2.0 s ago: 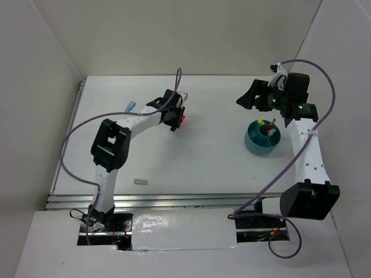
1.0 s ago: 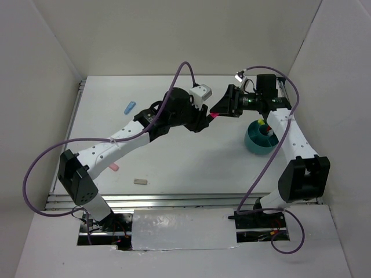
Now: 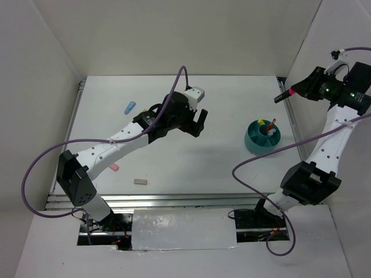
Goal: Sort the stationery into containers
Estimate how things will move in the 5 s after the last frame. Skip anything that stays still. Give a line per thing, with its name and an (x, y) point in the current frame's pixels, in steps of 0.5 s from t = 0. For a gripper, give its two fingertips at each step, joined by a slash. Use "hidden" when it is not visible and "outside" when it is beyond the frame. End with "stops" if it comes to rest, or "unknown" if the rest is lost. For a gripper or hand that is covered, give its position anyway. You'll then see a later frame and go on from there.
pink and black highlighter: (285, 96) (290, 119) (282, 121) (276, 120) (271, 126) (266, 124) (265, 123) (265, 123) (265, 123) (265, 123) hidden
pale pink correction tape: (111, 164) (111, 164) (111, 164) (111, 164) (111, 164) (111, 164) (111, 164) (111, 165) (111, 165) (143, 142) (174, 128)
robot's left gripper: (186, 117)/(203, 127) (182, 114)/(200, 123) (181, 113)/(198, 122) (180, 114)/(198, 122) (174, 111)/(191, 120) (132, 116)/(149, 123) (91, 148)/(109, 150) (96, 165)/(113, 159) (106, 166)/(115, 163) (135, 153)/(140, 153) (177, 125)/(182, 129)
robot's right gripper: (292, 87)/(294, 88) (295, 111)/(297, 112) (287, 113)/(290, 113) (280, 111)/(282, 112) (275, 115)/(281, 116) (273, 105)/(280, 106) (252, 102)/(261, 99) (251, 106)/(260, 103) (252, 107)/(261, 104) (243, 108)/(251, 105) (211, 112)/(217, 110)

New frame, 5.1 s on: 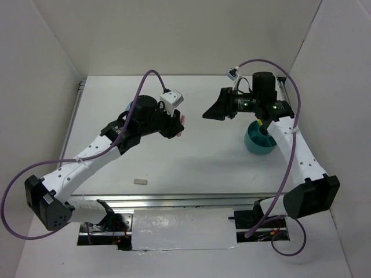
pale pink correction tape: (181, 126) (188, 125) (190, 126) (207, 126) (270, 133) (282, 133) (282, 132) (277, 135) (273, 140) (273, 141) hidden
robot's left gripper: (180, 124)/(184, 127) (187, 122)/(192, 126) (188, 123)/(193, 127) (177, 115)/(193, 128) (160, 111)/(177, 121) (159, 112)/(176, 121) (151, 111)/(168, 118) (138, 110)/(155, 115) (125, 94)/(139, 99) (125, 100)/(136, 103) (129, 106)/(134, 108)
robot's right gripper: (204, 114)/(209, 112) (195, 112)/(200, 110) (187, 118)/(191, 117) (205, 114)/(207, 114) (278, 125)/(280, 125) (289, 130)/(291, 131) (285, 126)/(287, 127) (279, 125)/(283, 127) (277, 124)/(284, 127) (273, 112)/(281, 113) (265, 111)/(273, 112)

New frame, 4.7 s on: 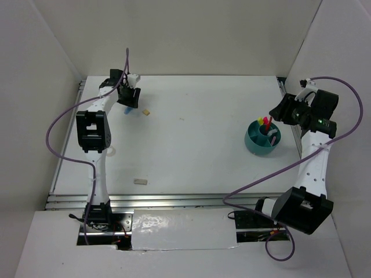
blue correction tape: (130, 108) (130, 99) (136, 92) (155, 124) (170, 150) (169, 149) (167, 147) (197, 142) (246, 135) (283, 134) (281, 132)
robot's left gripper: (128, 104)/(137, 107) (129, 107)/(133, 108) (137, 86)/(139, 83) (162, 126)/(165, 123) (169, 148)/(173, 146) (169, 149)/(173, 147) (168, 148)/(172, 146) (159, 144)/(174, 136) (141, 108)/(155, 106) (147, 108)/(162, 107) (146, 106)/(162, 105)
robot's right gripper: (270, 112)/(278, 114) (256, 110)/(264, 109) (215, 116)/(222, 106) (189, 142)/(188, 131) (169, 168)/(163, 160) (167, 165)/(161, 158) (164, 156)/(163, 154) (169, 144)/(169, 142) (246, 107)/(248, 106) (294, 128)/(296, 128) (287, 124)/(288, 125)

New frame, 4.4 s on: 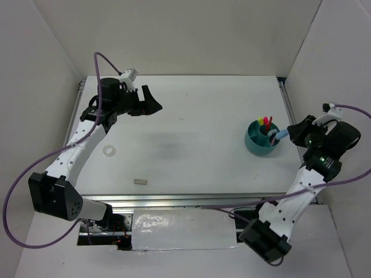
blue correction tape: (283, 134) (281, 133) (280, 131) (278, 132) (275, 136) (273, 139) stops
robot's left gripper: (147, 107)/(161, 106) (146, 106)/(162, 105) (144, 107)/(160, 106) (139, 109)/(156, 107) (117, 124)/(132, 122) (93, 147)/(109, 145) (98, 156)/(115, 153) (106, 152)/(115, 151) (133, 134)/(137, 135) (145, 129)/(160, 138) (138, 138)/(153, 145)
robot's right gripper: (290, 127)/(292, 127) (288, 125)/(289, 126) (286, 125)/(288, 125) (282, 125)/(283, 125) (275, 126)/(283, 129) (263, 104)/(274, 104) (245, 110)/(259, 107) (234, 115)/(245, 110) (213, 119)/(221, 117) (202, 118)/(209, 118) (208, 116)/(216, 116)

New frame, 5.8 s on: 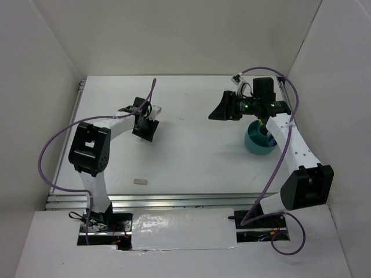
clear tape roll: hidden (169, 127) (180, 129) (181, 127) (191, 122) (239, 109) (256, 121) (255, 125) (254, 130) stops
robot's left gripper: (143, 137)/(152, 140) (163, 125)/(171, 131) (175, 126)/(183, 134) (176, 122)/(184, 130) (169, 116)/(181, 128) (156, 116)/(172, 127) (149, 119)/(167, 127) (149, 119)/(167, 127) (148, 119)/(166, 126) (132, 137)/(144, 150) (130, 174)/(132, 191)
robot's right gripper: (209, 117)/(217, 117) (196, 125)/(203, 125) (182, 119)/(189, 118) (180, 123)/(184, 123) (190, 118)/(191, 118) (243, 108)/(246, 108) (256, 119)/(260, 119) (255, 123)/(258, 124) (252, 122)/(260, 124) (241, 115)/(250, 115) (236, 124)/(245, 122)

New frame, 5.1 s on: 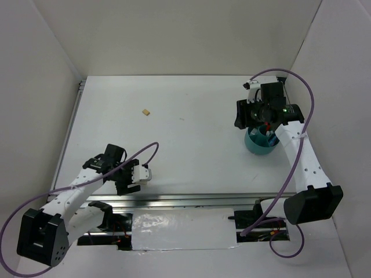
grey rectangular eraser: (141, 182) (141, 182) (150, 163) (168, 140) (177, 136) (186, 133) (187, 132) (218, 127) (251, 133) hidden hidden
robot's left gripper: (132, 175)/(133, 191) (137, 176)/(137, 184) (144, 162)/(145, 166) (166, 133)/(168, 137) (178, 131)/(180, 134) (183, 133)/(185, 136) (185, 132)/(187, 135) (174, 124)/(185, 139) (162, 125)/(175, 136) (161, 126)/(175, 137) (159, 124)/(173, 135)
robot's right gripper: (236, 124)/(245, 122) (233, 125)/(244, 122) (224, 123)/(233, 123) (206, 124)/(215, 126) (194, 131)/(201, 132) (191, 130)/(197, 131) (191, 131)/(193, 131) (210, 124)/(210, 124) (262, 134)/(263, 133) stops

